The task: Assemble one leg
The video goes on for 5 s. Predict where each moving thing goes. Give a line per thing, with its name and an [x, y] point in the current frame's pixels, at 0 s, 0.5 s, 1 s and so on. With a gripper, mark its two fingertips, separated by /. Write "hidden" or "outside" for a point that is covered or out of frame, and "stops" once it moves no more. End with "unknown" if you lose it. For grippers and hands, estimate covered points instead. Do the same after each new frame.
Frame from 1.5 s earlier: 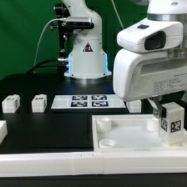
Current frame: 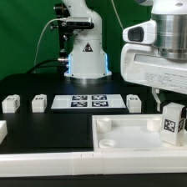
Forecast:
gripper: [167, 112]/[183, 117] [172, 111]/[182, 118] [164, 109]/outside [156, 114]/outside [156, 119]/outside [162, 119]/[185, 115] [165, 118]/[181, 116] [165, 117]/[183, 118] [167, 115]/[183, 120] [172, 114]/[181, 121] [169, 112]/[185, 124]

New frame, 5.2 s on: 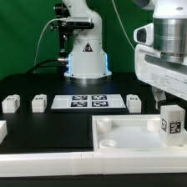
gripper: [166, 112]/outside [156, 116]/outside [155, 120]/outside [158, 121]/outside [165, 120]/[181, 118] [165, 119]/[182, 119] [166, 117]/[183, 121] [171, 116]/[182, 122] [171, 114]/[181, 124] [165, 112]/outside [157, 114]/outside

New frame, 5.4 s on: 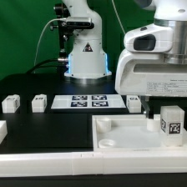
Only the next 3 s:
white table leg with tags: [172, 127] [171, 127] [171, 127] [172, 127] [174, 126] [175, 126] [176, 125]
white square tabletop: [141, 136] [140, 135] [140, 135] [140, 135] [141, 134] [141, 131] [141, 129]
gripper: [154, 118]/outside [157, 120]/[185, 118] [163, 120]/[179, 118] [164, 118]/[181, 120] [168, 116]/[184, 121] [174, 115]/[182, 122] [177, 114]/[179, 121]

